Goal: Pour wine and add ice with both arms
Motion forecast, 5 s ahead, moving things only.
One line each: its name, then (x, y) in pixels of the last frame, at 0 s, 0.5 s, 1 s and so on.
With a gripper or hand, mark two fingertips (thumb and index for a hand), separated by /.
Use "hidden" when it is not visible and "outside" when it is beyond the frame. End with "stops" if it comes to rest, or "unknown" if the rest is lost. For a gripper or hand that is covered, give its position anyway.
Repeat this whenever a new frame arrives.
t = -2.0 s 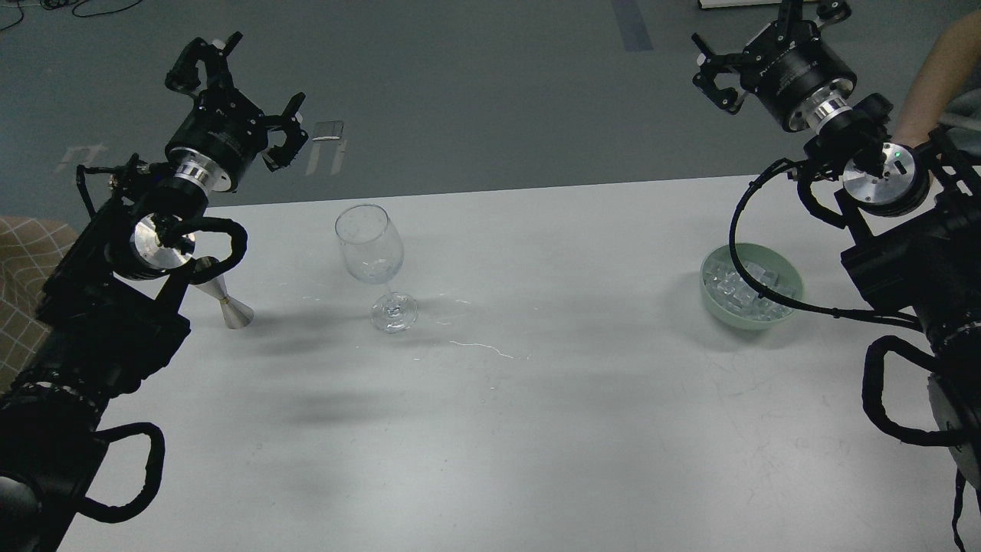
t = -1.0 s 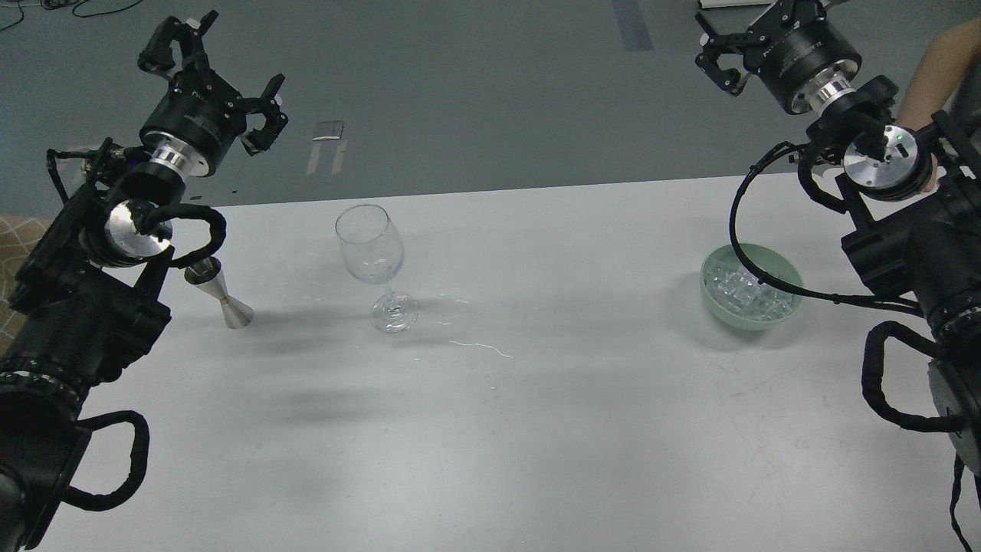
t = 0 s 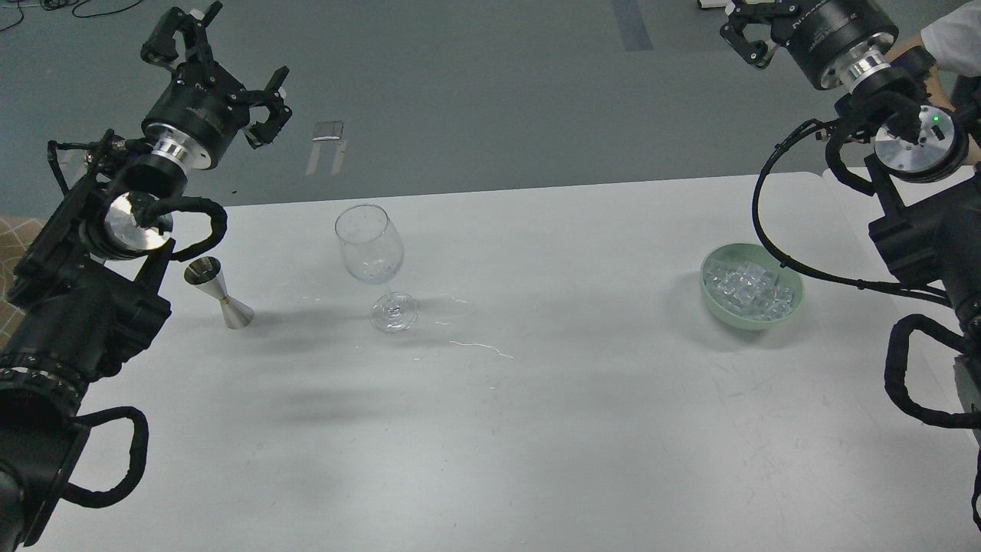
steel jigger: (219, 293) (219, 293) (219, 293) (219, 293) (219, 293) (219, 293) (219, 293) (216, 290) (218, 290) (222, 288) (222, 269)
robot's left gripper: (217, 7)/(280, 66) outside/(243, 57) (88, 26)/(171, 90) (85, 203)/(167, 239) (139, 310)/(204, 320) (175, 302)/(213, 307) (180, 291)/(217, 294) (188, 290)/(225, 294) (198, 281)/(233, 284) (226, 279)/(226, 279) (224, 265)/(224, 265)
robot's right gripper: outside outside outside outside/(725, 15) outside/(725, 18) outside/(729, 24) outside/(731, 27) outside/(736, 26) outside/(736, 26) outside/(736, 33) outside/(734, 34)

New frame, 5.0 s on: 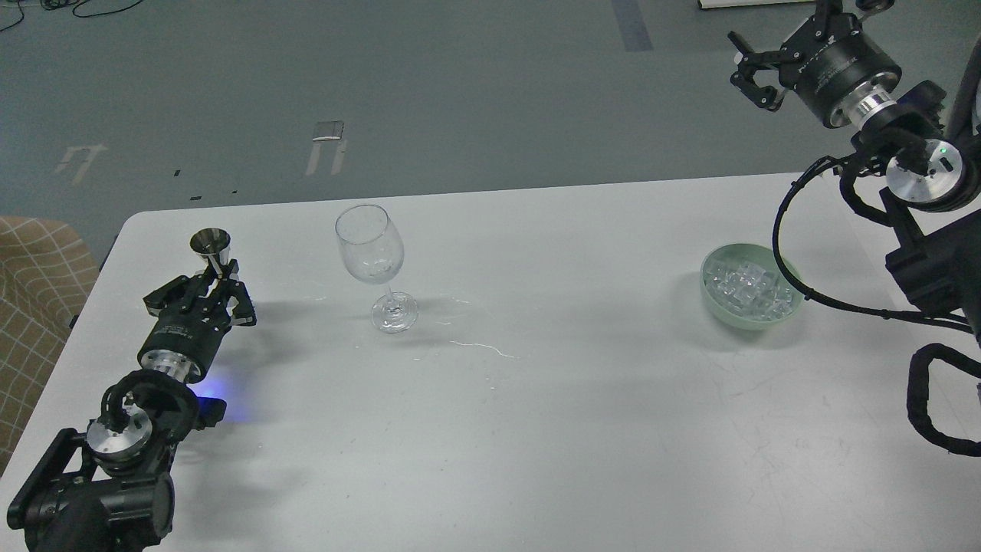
steel jigger: (222, 268) (210, 192) (248, 198) (303, 205) (308, 205) (307, 203) (300, 188) (299, 177) (298, 164) (299, 149) (300, 152)
robot's left gripper: (224, 263)/(224, 263) (216, 184)/(216, 184) (259, 192)/(259, 192) (314, 198)/(314, 198) (322, 194)/(322, 194) (319, 192)/(319, 192) (309, 178)/(309, 178) (300, 160)/(300, 160) (299, 153)/(299, 153) (297, 136)/(297, 136) (302, 135)/(302, 135)
robot's right gripper: outside/(734, 34) outside/(739, 32) outside/(748, 32) outside/(781, 35) outside/(783, 38) outside/(783, 38) outside/(787, 36) outside/(787, 34) outside/(795, 18) outside/(807, 10) outside/(812, 4)

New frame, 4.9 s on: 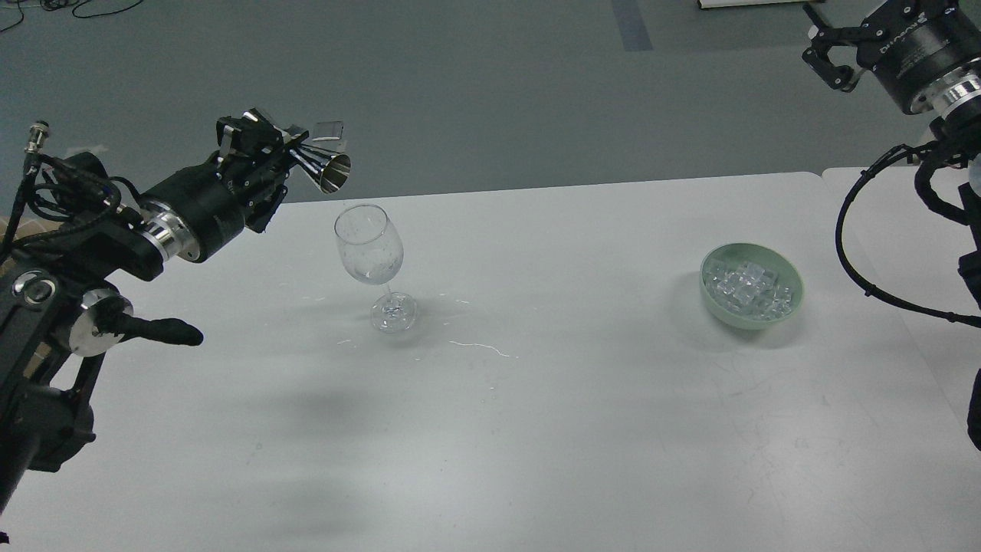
steel jigger: (299, 152) (307, 150) (311, 146) (239, 128) (165, 131) (174, 178) (183, 224) (193, 254) (199, 259) stops
robot's left gripper: (301, 137)/(301, 137) (312, 136)/(312, 136) (319, 132)/(319, 132) (281, 91)/(281, 91) (179, 109)/(179, 109) (193, 182)/(193, 182) (191, 225)/(191, 225) (200, 253)/(200, 253) (205, 254)/(205, 254) (200, 255)/(208, 256) (192, 257)/(210, 258)
robot's right gripper: outside/(811, 5) outside/(830, 1) outside outside/(870, 1) outside/(882, 17) outside/(891, 28) outside/(887, 60) (958, 8)/(888, 82) (960, 13)/(890, 87) (956, 16)/(889, 90) (931, 26)/(870, 100)

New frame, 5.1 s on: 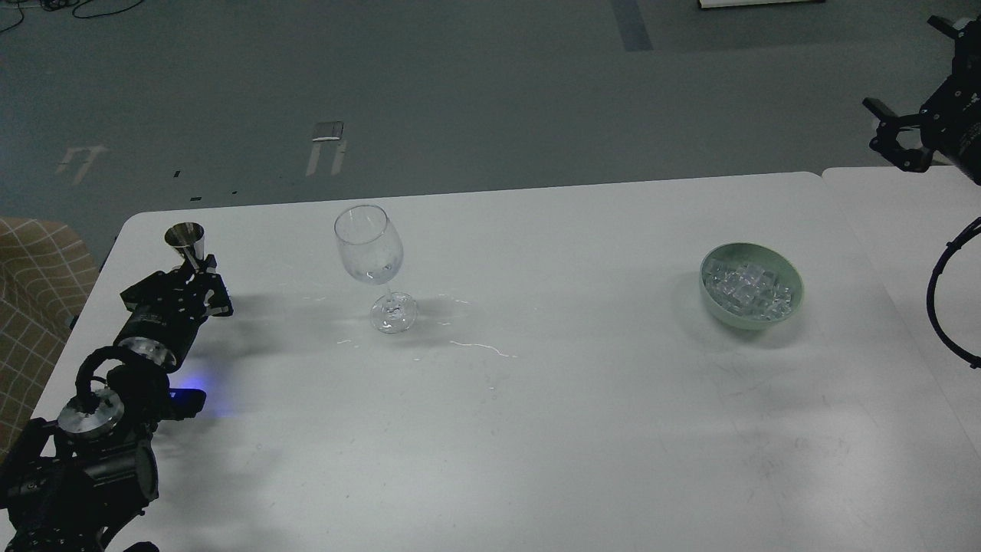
robot's left gripper: (189, 257)/(213, 258) (178, 258)/(223, 261) (161, 229)/(216, 235) (73, 118)/(152, 142) (110, 22)/(194, 66) (152, 19)/(228, 71) (155, 61)/(227, 110) (180, 85)/(249, 129) (178, 102)/(247, 143) (178, 91)/(249, 132) (182, 92)/(251, 133)
robot's right gripper: (931, 26)/(870, 100) (928, 24)/(868, 98) (935, 22)/(874, 97) outside/(889, 69) outside/(911, 58) outside/(924, 32) (801, 93)/(838, 131) (744, 219)/(800, 219) (726, 277)/(768, 271) (727, 285)/(769, 272) (733, 288)/(742, 285)

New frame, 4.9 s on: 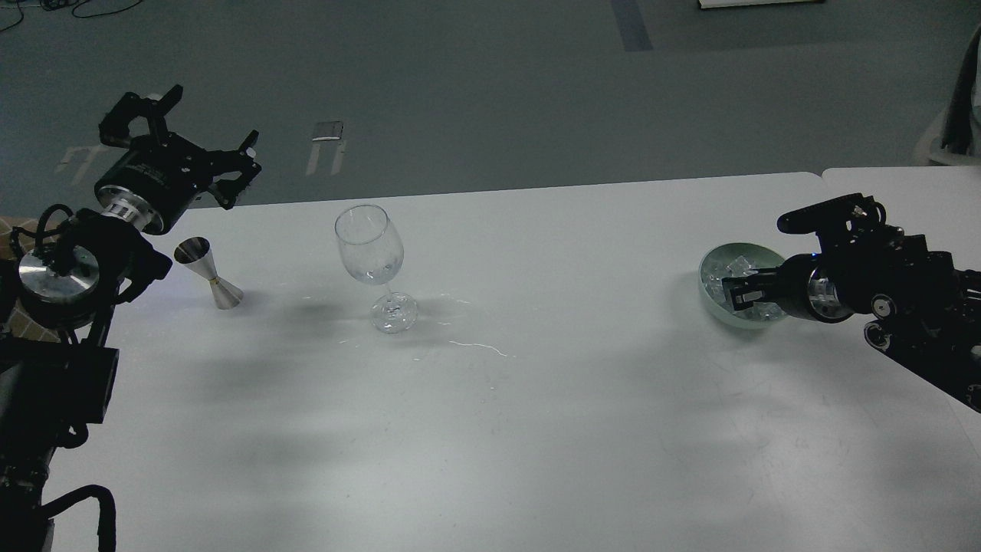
clear ice cube: (734, 278) (742, 269) (760, 247) (731, 186) (582, 118) (401, 135) (441, 136) (394, 147) (386, 160) (383, 170) (380, 177)
robot's left gripper: (180, 91)/(251, 132) (182, 92)/(252, 133) (178, 90)/(248, 131) (177, 82)/(249, 125) (168, 73)/(241, 116) (146, 64)/(223, 108) (149, 66)/(225, 110) (146, 66)/(222, 110) (136, 63)/(214, 107) (133, 62)/(211, 106) (117, 55)/(197, 101)
robot's right gripper: (729, 289)/(746, 284) (737, 284)/(739, 284) (769, 252)/(772, 251) (742, 193)/(745, 191) (604, 108)/(606, 107) (403, 145)/(406, 143) (439, 147)/(442, 145) (393, 159)/(397, 157) (382, 174)/(386, 172) (381, 187)/(385, 184) (378, 187)/(384, 184)

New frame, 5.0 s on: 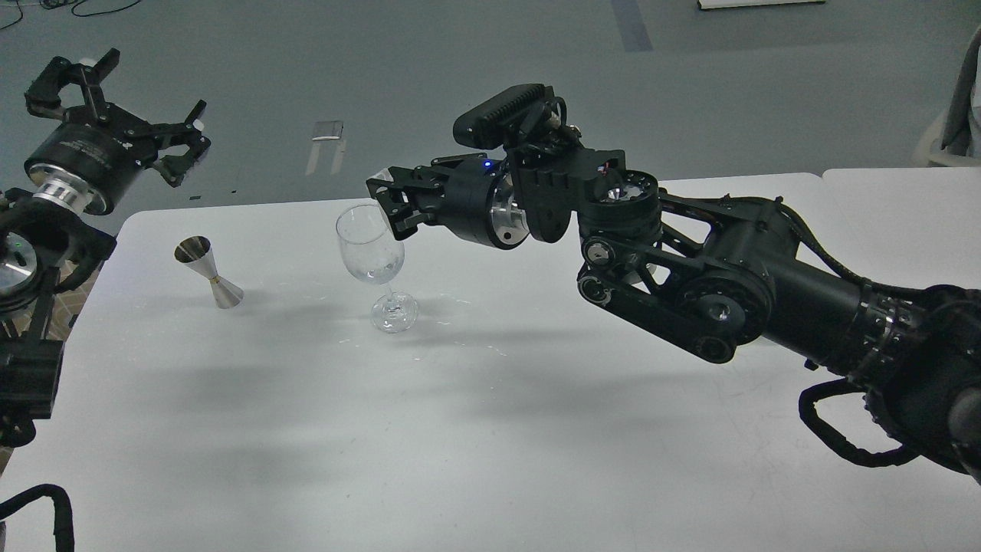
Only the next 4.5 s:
clear ice cube: (380, 178) (369, 158) (353, 139) (340, 214) (251, 275) (221, 232) (207, 210) stops
hand on the left: outside outside outside outside (965, 78)/(975, 69) (892, 103)/(896, 117) outside outside (500, 163)/(490, 176) (461, 170)/(454, 184)
hand on the right: outside outside outside outside outside (963, 75)/(979, 77) (891, 94)/(919, 102) (783, 104)/(808, 115) (675, 113)/(698, 129) (599, 117)/(619, 136)
robot's left gripper: (116, 55)/(197, 101) (118, 52)/(198, 98) (118, 52)/(199, 99) (107, 45)/(190, 93) (106, 31)/(191, 82) (118, 36)/(201, 87) (136, 62)/(214, 111) (116, 76)/(196, 123) (90, 83)/(174, 128) unknown
robot's right gripper: (378, 190)/(384, 187) (368, 182)/(374, 179) (350, 151)/(361, 145) (339, 178)/(403, 144) (311, 147)/(381, 116) (440, 14)/(498, 39) outside outside outside/(715, 9) unknown

